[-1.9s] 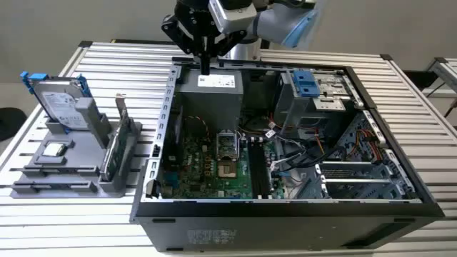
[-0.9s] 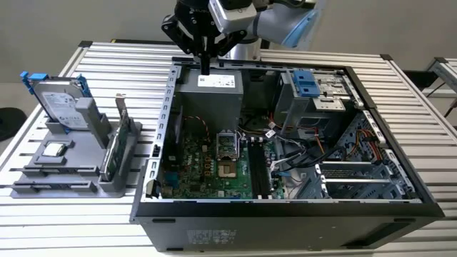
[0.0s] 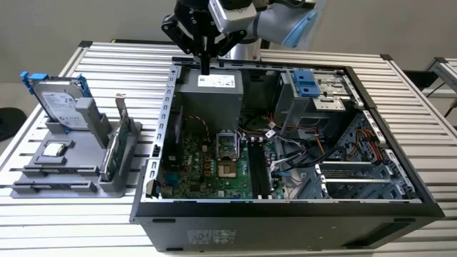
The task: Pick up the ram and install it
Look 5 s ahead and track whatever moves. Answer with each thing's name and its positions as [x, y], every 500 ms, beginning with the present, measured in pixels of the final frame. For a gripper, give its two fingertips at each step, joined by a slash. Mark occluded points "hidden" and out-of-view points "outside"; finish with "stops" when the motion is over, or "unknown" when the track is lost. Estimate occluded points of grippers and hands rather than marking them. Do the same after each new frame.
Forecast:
gripper: [206, 72]/[206, 72] [204, 72]/[204, 72] [201, 72]/[201, 72] [198, 72]/[198, 72] [196, 72]/[196, 72] [192, 72]/[192, 72] [190, 72]/[190, 72] [187, 72]/[187, 72] [184, 72]/[184, 72] [181, 72]/[181, 72] [178, 72]/[178, 72]

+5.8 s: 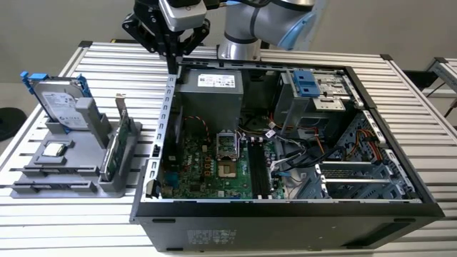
gripper: [174, 72]/[174, 72] [172, 72]/[172, 72] [170, 72]/[170, 72] [167, 72]/[167, 72] [165, 72]/[165, 72] [162, 72]/[162, 72] [160, 72]/[160, 72] [158, 72]/[158, 72] [155, 72]/[155, 72] [151, 72]/[151, 72] [148, 72]/[148, 72]

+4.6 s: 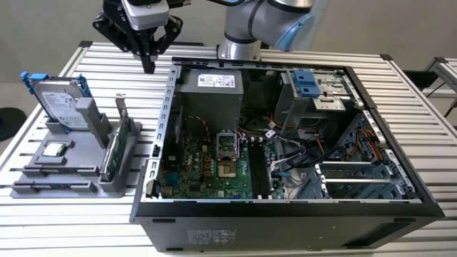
gripper: [151, 72]/[151, 72] [147, 72]/[147, 72] [144, 72]/[144, 72] [141, 71]/[141, 71] [138, 71]/[138, 71] [135, 71]/[135, 71] [132, 71]/[132, 71] [129, 71]/[129, 71] [126, 71]/[126, 71] [123, 71]/[123, 71] [120, 71]/[120, 71]

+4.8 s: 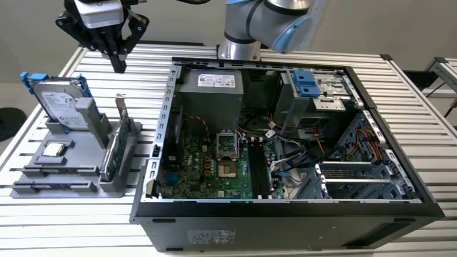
gripper: [121, 71]/[121, 71] [118, 71]/[118, 71] [116, 71]/[116, 71] [113, 71]/[113, 71] [110, 71]/[110, 71] [107, 71]/[107, 71] [105, 71]/[105, 71] [102, 71]/[102, 71] [99, 71]/[99, 71] [96, 71]/[96, 71] [94, 71]/[94, 71]

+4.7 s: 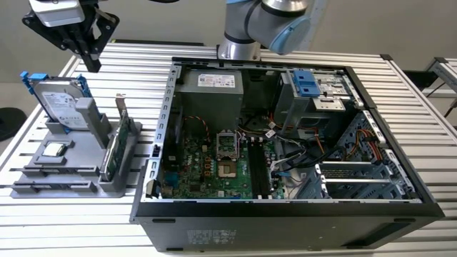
gripper: [95, 71]/[95, 71] [93, 71]/[93, 71] [89, 71]/[89, 71] [85, 71]/[85, 71] [80, 71]/[80, 71] [77, 71]/[77, 71] [73, 70]/[73, 70] [70, 70]/[70, 70] [67, 70]/[67, 70] [64, 70]/[64, 70] [61, 70]/[61, 70]

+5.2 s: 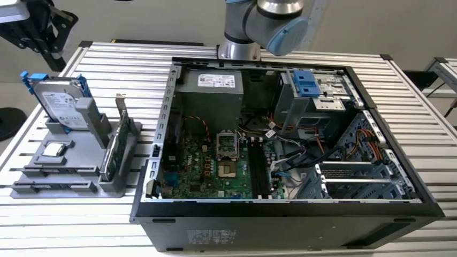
gripper: [60, 70]/[60, 70] [57, 70]/[57, 70] [54, 70]/[54, 70] [51, 70]/[51, 70] [48, 70]/[48, 70] [45, 70]/[45, 70] [43, 70]/[43, 70] [43, 70]/[43, 70] [42, 71]/[42, 71] [39, 75]/[39, 75] [38, 77]/[38, 77]

